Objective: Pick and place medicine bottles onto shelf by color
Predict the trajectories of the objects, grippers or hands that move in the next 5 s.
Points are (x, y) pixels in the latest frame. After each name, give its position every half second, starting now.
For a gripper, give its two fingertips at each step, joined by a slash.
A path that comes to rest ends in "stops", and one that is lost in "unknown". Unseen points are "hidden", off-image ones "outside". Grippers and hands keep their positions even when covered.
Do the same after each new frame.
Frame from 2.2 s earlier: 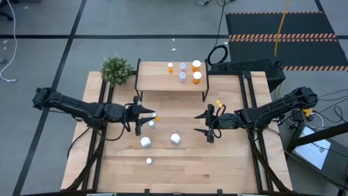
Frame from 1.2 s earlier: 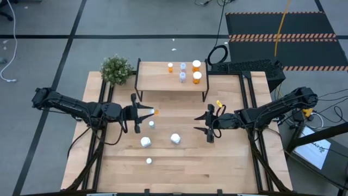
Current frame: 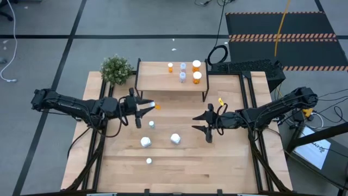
small orange medicine bottle: (156, 106) (158, 88) (164, 81) (169, 75) (171, 73) (170, 74) stops
robot's left gripper: (154, 101)/(155, 107) (157, 84)/(159, 89) (167, 76)/(170, 81) (171, 67)/(173, 71) (172, 68)/(174, 73) (170, 70)/(172, 74) stops

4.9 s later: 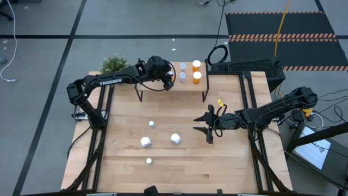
robot's left gripper: (170, 71)/(172, 75) (169, 71)/(173, 76) (169, 70)/(173, 76) (158, 74)/(162, 81) (157, 107)/(159, 115) (151, 122)/(153, 130) (146, 127)/(150, 135) (154, 130)/(156, 138) (158, 131)/(159, 139) (156, 142)/(157, 151) (149, 145)/(150, 156)

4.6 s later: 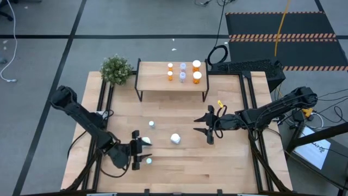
small blue medicine bottle: (149, 161) (149, 161) (149, 161) (149, 161) (149, 161) (149, 161) (150, 162) (151, 160) (150, 151) (150, 137) (151, 121)
robot's left gripper: (152, 145)/(153, 154) (148, 148)/(149, 160) (147, 155)/(147, 167) (149, 157)/(150, 168) (150, 156)/(151, 167) (151, 158)/(151, 165) (152, 160)/(151, 166) (153, 157)/(152, 163) (152, 148)/(151, 154) (151, 134)/(150, 140) (153, 117)/(152, 123)

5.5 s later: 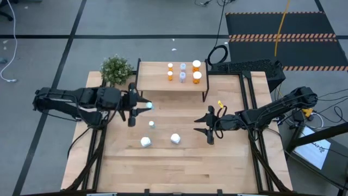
small blue medicine bottle: (151, 106) (150, 92) (149, 80) (150, 71) (152, 63) (156, 57) (157, 62) (157, 65) stops
robot's left gripper: (152, 102)/(152, 108) (151, 88)/(152, 93) (149, 77)/(151, 82) (150, 67)/(152, 72) (151, 59)/(153, 63) (156, 51)/(158, 55) (156, 59)/(158, 63) (157, 62)/(159, 65) (158, 64)/(160, 68) stops

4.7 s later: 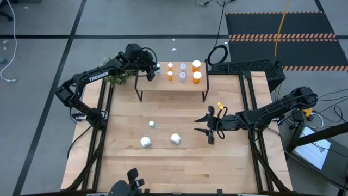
robot's left gripper: (158, 65)/(159, 69) (157, 62)/(160, 68) (156, 60)/(159, 67) (155, 79)/(157, 87) (153, 103)/(155, 112) (151, 114)/(153, 123) (147, 119)/(149, 127) (146, 120)/(148, 128) (147, 120)/(149, 128) stops
robot's right gripper: (194, 128)/(194, 122) (194, 128)/(194, 122) (194, 128)/(194, 122) (194, 128)/(194, 122) (194, 128)/(194, 121) (193, 128)/(193, 121) (192, 121)/(192, 114) stops

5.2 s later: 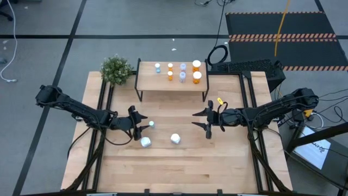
small blue medicine bottle: (152, 125) (152, 125) (152, 125) (152, 125) (152, 124) (152, 124) (152, 123) (152, 121) (152, 108) (151, 96) (152, 84)
robot's left gripper: (148, 118)/(150, 126) (149, 119)/(151, 127) (151, 120)/(153, 128) (151, 119)/(153, 127) (152, 120)/(153, 126) (152, 121)/(153, 126) (152, 120)/(153, 125) (151, 117)/(152, 122) (151, 106)/(152, 112) (151, 94)/(153, 100) (150, 79)/(152, 85)

